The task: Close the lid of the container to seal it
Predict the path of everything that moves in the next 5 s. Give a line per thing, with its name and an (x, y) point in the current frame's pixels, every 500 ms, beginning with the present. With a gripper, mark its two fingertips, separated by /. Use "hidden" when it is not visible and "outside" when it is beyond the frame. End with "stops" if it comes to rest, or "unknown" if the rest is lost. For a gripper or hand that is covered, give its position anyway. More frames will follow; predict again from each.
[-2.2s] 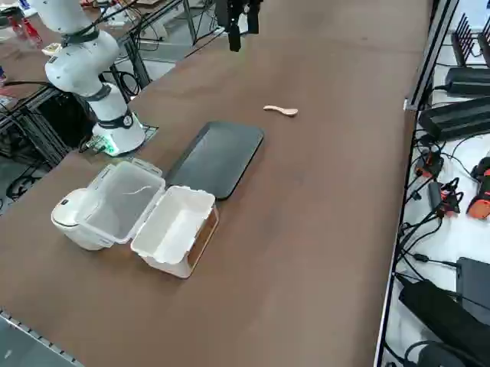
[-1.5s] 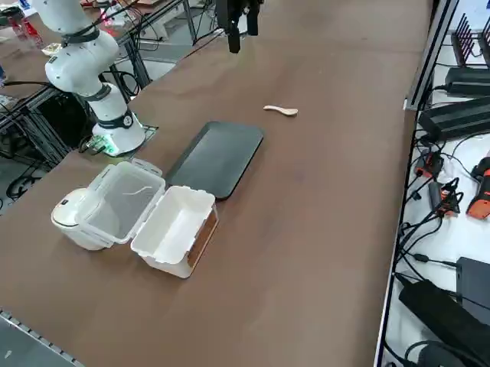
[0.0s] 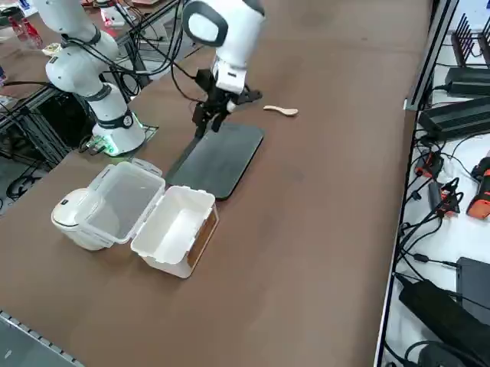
translucent hinged container lid: (122, 200) (122, 200) (122, 200) (122, 200) (121, 201) (121, 201) (128, 204) (144, 208) (160, 213) (169, 216) (169, 216)
gripper: (198, 139)/(214, 133) (189, 152)/(190, 152) (169, 167)/(169, 167) (151, 177)/(152, 177) (139, 184)/(140, 184) (140, 185)/(141, 185) (141, 184)/(142, 185) (145, 182)/(145, 182) (150, 181)/(150, 182) (159, 166)/(160, 166) (170, 150)/(171, 149)

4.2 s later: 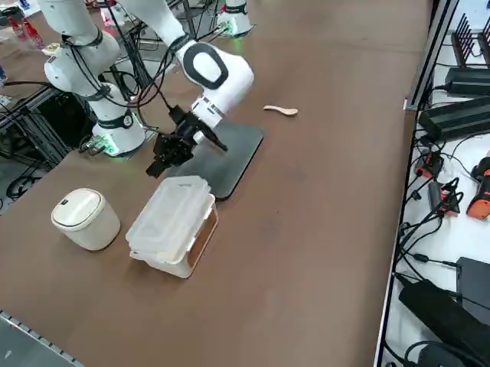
gripper: (152, 175)/(152, 175) (165, 158)/(165, 158) (167, 150)/(168, 150) (171, 171)/(171, 170) (186, 192)/(187, 192) (185, 204)/(186, 204) (190, 208)/(190, 207) (194, 217)/(195, 216) (195, 217)/(195, 217) (199, 220)/(200, 220) (201, 217)/(201, 217)

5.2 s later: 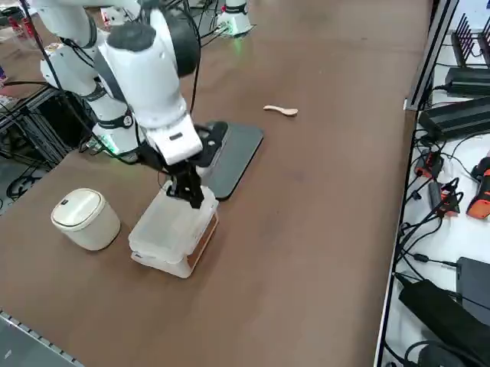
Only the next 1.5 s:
gripper: (198, 203)/(198, 203) (192, 167)/(193, 167) (195, 114)/(199, 109) (205, 74)/(224, 56)

